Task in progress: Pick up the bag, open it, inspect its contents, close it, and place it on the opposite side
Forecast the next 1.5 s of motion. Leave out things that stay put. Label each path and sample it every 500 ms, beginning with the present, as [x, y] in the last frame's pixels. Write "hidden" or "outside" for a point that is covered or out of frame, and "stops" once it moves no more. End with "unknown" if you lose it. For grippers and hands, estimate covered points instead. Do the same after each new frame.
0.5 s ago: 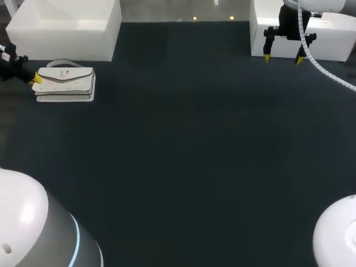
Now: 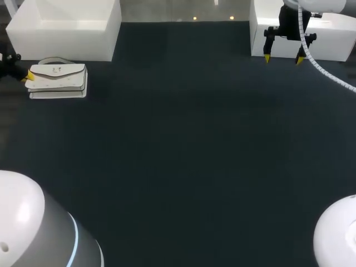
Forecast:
robot's left gripper: [29, 77] [30, 74] [25, 69] [33, 61]

